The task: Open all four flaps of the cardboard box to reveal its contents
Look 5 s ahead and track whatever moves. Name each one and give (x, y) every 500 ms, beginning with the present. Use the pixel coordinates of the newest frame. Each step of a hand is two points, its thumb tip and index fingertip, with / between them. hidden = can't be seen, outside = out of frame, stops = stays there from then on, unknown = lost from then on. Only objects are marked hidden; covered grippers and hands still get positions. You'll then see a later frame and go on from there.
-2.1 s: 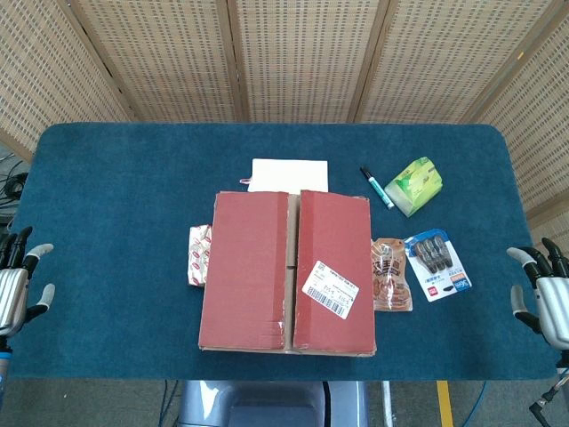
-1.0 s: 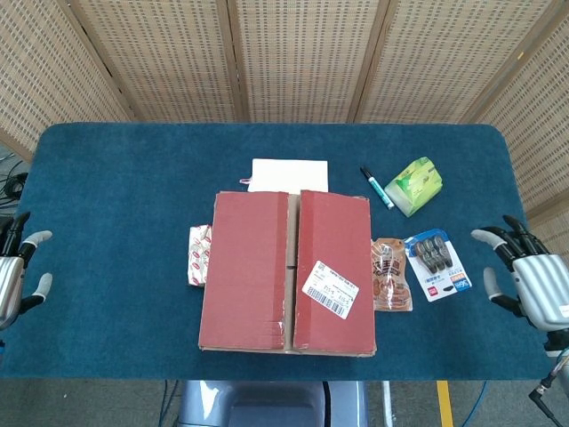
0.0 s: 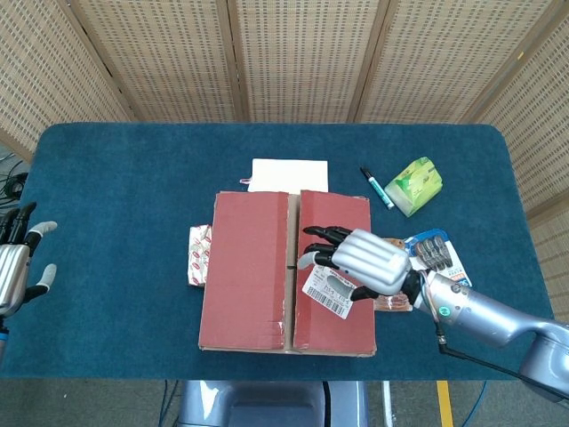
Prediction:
cardboard box with red flaps: (289, 273) (289, 273) (289, 273) (289, 273) (290, 273) (294, 273) (299, 275) stops
left hand: (52, 265)/(56, 225) (52, 257)/(56, 216) (49, 251)/(52, 209) (51, 253)/(54, 211) (55, 253)/(59, 211) (59, 250)/(62, 209) (64, 249)/(68, 208) (67, 248)/(72, 207) (74, 248)/(82, 207) (141, 249)/(163, 217) (232, 254)/(268, 243)
right hand: (329, 279)/(299, 265) (306, 287)/(277, 275) (304, 287)/(276, 278) (308, 287)/(281, 278) (316, 286)/(289, 277) (342, 271)/(316, 257) (386, 255)/(358, 237) (429, 238)/(401, 215) (470, 220)/(444, 197) (489, 217)/(463, 186) (498, 222)/(472, 184)

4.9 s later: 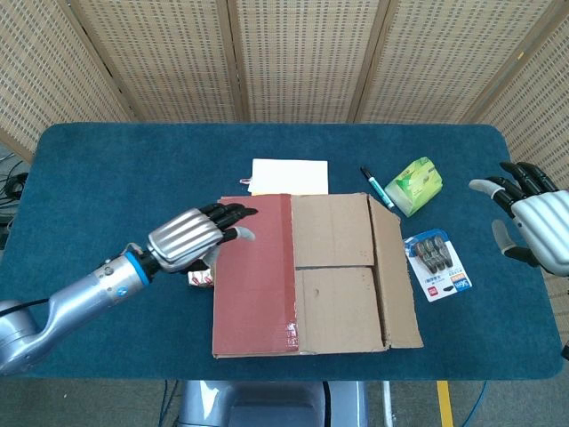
left hand: (216, 252)/(253, 238) (294, 265)/(327, 262) (305, 284)/(328, 287) (290, 273)/(304, 283) (279, 262)/(292, 273) (253, 251)/(271, 261) (217, 253)/(240, 262) (176, 255)/(201, 262) (136, 267)/(158, 274) (136, 246)/(170, 236) (180, 261)/(212, 207)
right hand: (496, 222)/(470, 184) (504, 222)/(479, 183) (511, 222)/(487, 182) (514, 219)/(489, 178) (511, 214)/(488, 173) (507, 210)/(484, 167) (501, 207)/(478, 164) (494, 206)/(471, 163) (493, 208)/(470, 165) (493, 211)/(471, 166) (499, 212)/(478, 167)

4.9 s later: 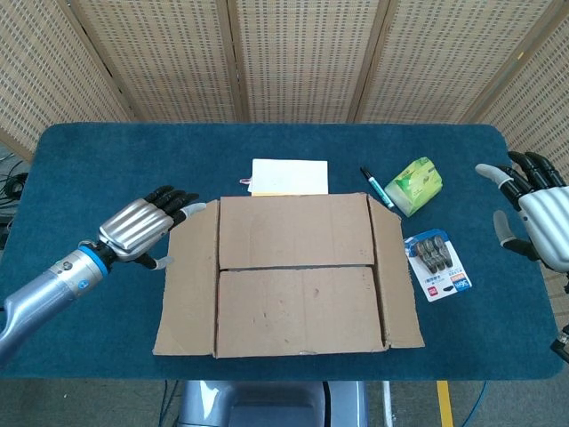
left hand: (172, 259)/(204, 206) (214, 269)/(241, 212) (234, 276)/(260, 219) (240, 266)/(263, 213) (235, 250)/(261, 192) (246, 212)/(266, 158) (250, 179)/(270, 128) (240, 162)/(256, 111) (231, 165)/(244, 117) (242, 195)/(256, 150) (242, 234)/(260, 192)
right hand: (498, 213)/(477, 167) (504, 212)/(484, 166) (512, 213)/(492, 166) (519, 213)/(501, 166) (524, 212)/(506, 165) (529, 212)/(511, 164) (537, 212)/(520, 164) (539, 213)/(523, 164) (539, 214)/(522, 165) (536, 215)/(519, 166) (534, 216)/(517, 167)

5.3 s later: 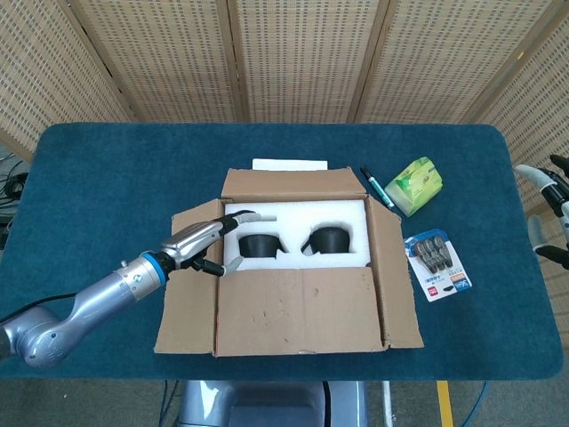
left hand: (241, 259)/(262, 218) (238, 273)/(258, 239) (234, 276)/(245, 263) (235, 281)/(242, 268) (236, 277)/(242, 262) (239, 284)/(244, 270) (242, 283)/(247, 271) (247, 278)/(259, 273) (251, 277)/(268, 281) (252, 280)/(273, 289) (250, 290)/(282, 293)
right hand: (533, 217)/(516, 167) (533, 218)/(517, 168) (534, 218)/(518, 169) (538, 220)/(522, 170) (540, 220)/(524, 170) (544, 221)/(529, 170) (547, 220)/(532, 168) (548, 218)/(533, 166) (550, 216)/(535, 164) stops

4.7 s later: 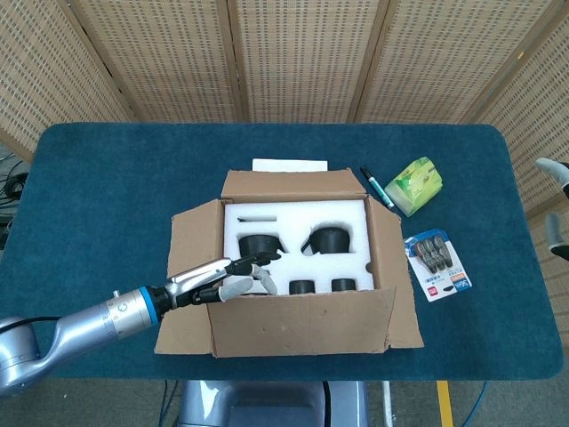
left hand: (252, 283)/(275, 293) (250, 296)/(287, 297) (251, 320)/(296, 328) (250, 369)/(299, 388) (241, 365)/(289, 373) (220, 300)/(253, 278) (168, 254)/(182, 216) (124, 244)/(130, 203) (100, 252)/(100, 210) (83, 263)/(79, 222) (77, 263)/(71, 223)
right hand: (551, 214)/(537, 162) (554, 215)/(540, 162) (557, 215)/(544, 163) (560, 216)/(547, 163) (557, 218)/(543, 165) (553, 222)/(540, 169) (544, 225)/(532, 173) (526, 234)/(517, 183) (515, 242)/(507, 193) (503, 251)/(496, 204) (492, 254)/(483, 207)

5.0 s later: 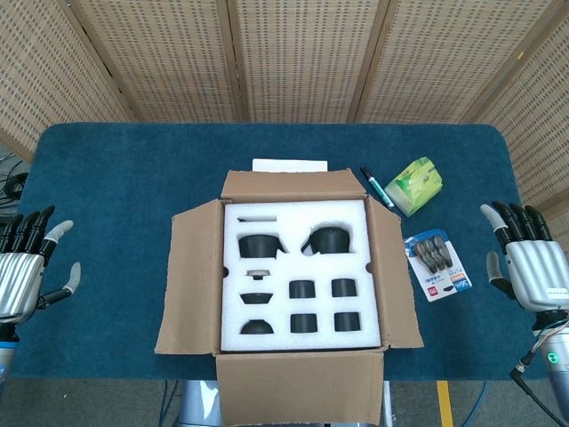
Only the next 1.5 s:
right hand: (492, 254)/(483, 207) (485, 247)/(477, 202) (509, 258)/(504, 211) (522, 270)/(520, 223)

